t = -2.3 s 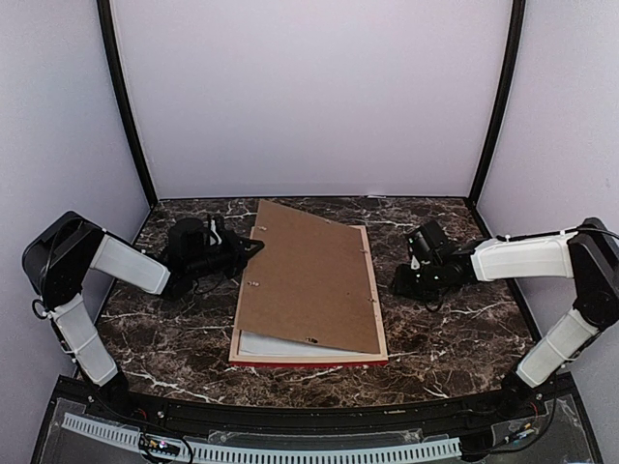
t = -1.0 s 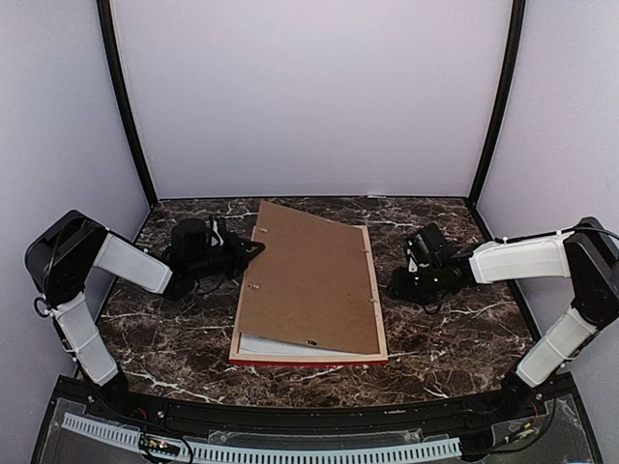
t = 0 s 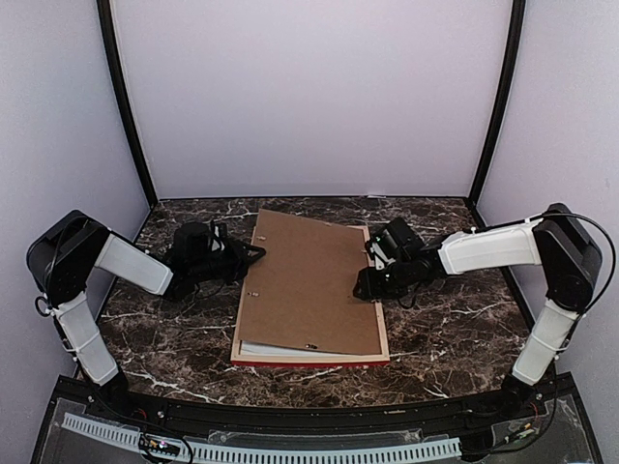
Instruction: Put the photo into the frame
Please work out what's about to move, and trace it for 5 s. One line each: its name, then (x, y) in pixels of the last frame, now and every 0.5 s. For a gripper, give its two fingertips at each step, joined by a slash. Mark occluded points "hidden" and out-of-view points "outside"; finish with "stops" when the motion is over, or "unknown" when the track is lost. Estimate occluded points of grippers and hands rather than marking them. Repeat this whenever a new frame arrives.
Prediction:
robot's left gripper: (262, 258)/(265, 252) (262, 259)/(265, 254) (261, 263)/(264, 257) (260, 268)/(264, 262) (258, 272)/(265, 264) (259, 274)/(266, 265) stops
robot's right gripper: (354, 294)/(372, 294) (354, 298)/(372, 298) (354, 297)/(372, 300) (353, 297)/(372, 301) (355, 295)/(375, 300) (357, 295)/(377, 299) (357, 298)/(375, 302) (353, 302)/(370, 306) (348, 284)/(367, 288) (355, 295)/(374, 298) (358, 299)/(376, 302)

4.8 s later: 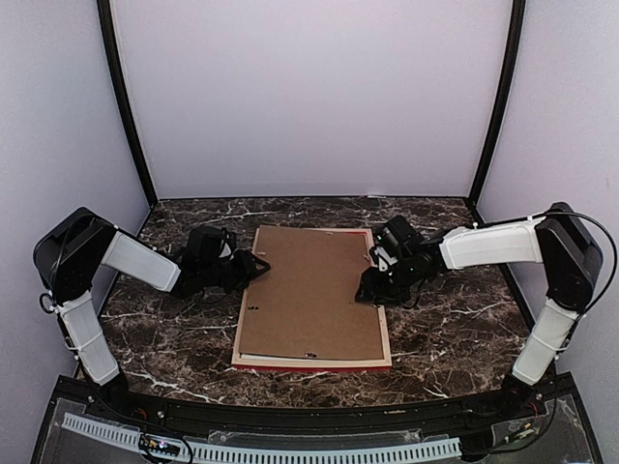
robot's right gripper: (357, 299)/(375, 301) (359, 299)/(377, 303) (356, 300)/(374, 306) (358, 304)/(376, 310) (362, 300)/(381, 306) (362, 302)/(381, 308) (361, 307)/(380, 312) (360, 309)/(378, 315) (360, 312)/(377, 318) (371, 269)/(389, 276) (355, 279)/(373, 283)

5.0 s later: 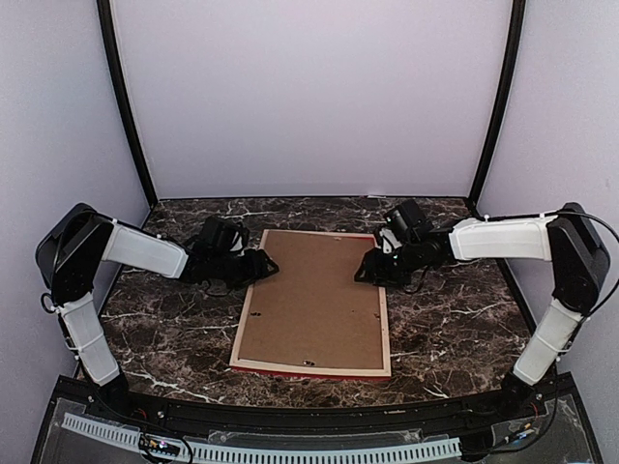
brown backing board: (314, 300) (314, 300) (313, 301) (312, 302) (312, 302) (312, 302) (320, 307) (328, 312) stops
wooden picture frame with red trim: (314, 302) (314, 302) (313, 302) (312, 302) (312, 302) (312, 302) (320, 307) (328, 312) stops
robot's left gripper: (260, 278)/(278, 269) (260, 278)/(279, 270) (255, 277)/(276, 271) (240, 266)/(265, 263) (239, 270)/(261, 272) (244, 279)/(260, 281) (242, 296)/(259, 297) (248, 274)/(274, 275) (253, 274)/(278, 278) stops
robot's right gripper: (355, 279)/(373, 283) (333, 293)/(350, 296) (332, 293)/(347, 296) (332, 294)/(348, 298) (355, 282)/(375, 284) (367, 299)/(385, 299) (379, 301)/(385, 301) (392, 308)/(398, 308) stops

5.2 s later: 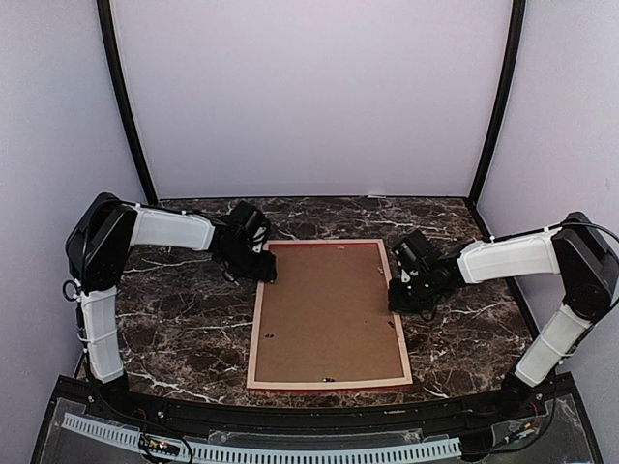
robot's left gripper: (256, 275)/(274, 277) (258, 277)/(270, 279) (260, 278)/(268, 279) (257, 277)/(273, 279) (248, 274)/(271, 276) (243, 311)/(268, 320) (246, 326)/(270, 338) (252, 326)/(271, 336) (253, 326)/(266, 331) stops

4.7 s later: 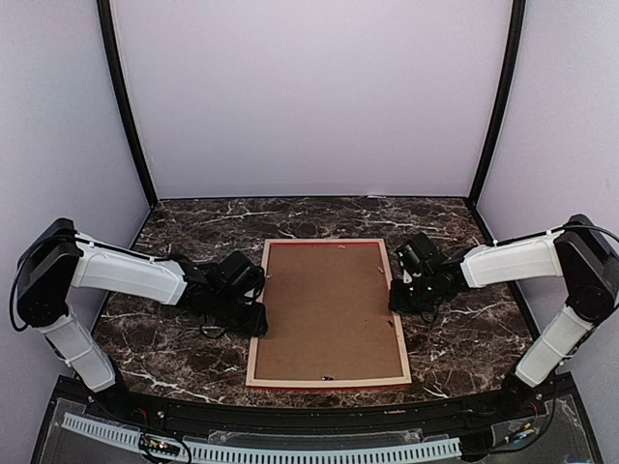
brown backing board: (326, 310) (326, 310) (323, 312) (322, 312) (321, 313) (318, 318) (316, 321) stops
wooden picture frame with red trim: (326, 310) (326, 310) (323, 312) (322, 312) (321, 313) (318, 318) (316, 321) stops
robot's left gripper: (254, 327)/(267, 329) (254, 327)/(266, 327) (251, 330)/(261, 331) (239, 315)/(260, 315) (250, 305)/(268, 306) (251, 303)/(257, 304) stops
robot's right gripper: (390, 307)/(395, 308) (390, 307)/(395, 308) (387, 306)/(392, 307) (386, 306)/(391, 307) (386, 306)/(391, 307) (383, 320)/(395, 322) (380, 327)/(401, 326) (377, 345)/(396, 341) (378, 345)/(392, 342) (381, 344)/(390, 342) (371, 329)/(393, 325)

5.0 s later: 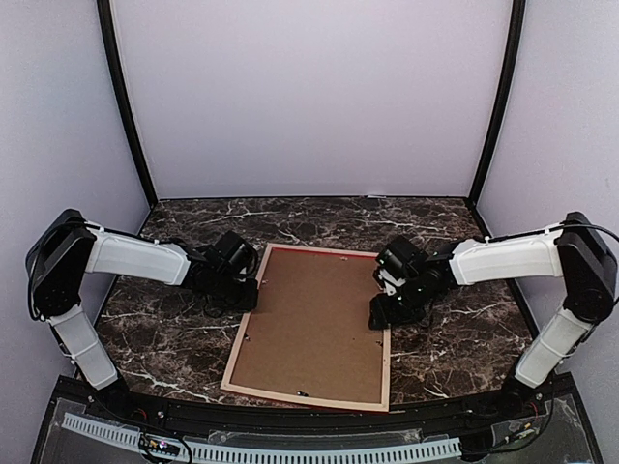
brown backing board: (315, 322) (315, 322) (316, 322) (316, 321) (315, 319) (316, 319) (316, 320) (318, 322) (320, 322) (331, 324) (327, 324)
wooden picture frame with red trim: (315, 322) (315, 322) (316, 322) (316, 321) (315, 319) (316, 319) (316, 320) (318, 322) (320, 322) (331, 324) (327, 324)
robot's left gripper: (250, 304)/(256, 305) (250, 304)/(256, 305) (250, 304)/(256, 304) (250, 304)/(256, 304) (250, 304)/(256, 304) (250, 304)/(255, 304) (250, 304)/(256, 305) (253, 306)/(258, 306) (248, 308)/(267, 307) (243, 281)/(271, 283) (257, 260)/(282, 269)
robot's right gripper: (371, 325)/(393, 322) (370, 291)/(392, 292) (373, 286)/(389, 288) (377, 286)/(389, 287) (379, 283)/(387, 284) (375, 280)/(387, 282) (377, 285)/(395, 288) (376, 308)/(395, 311) (386, 310)/(392, 310) (387, 297)/(392, 296) (369, 284)/(373, 282)

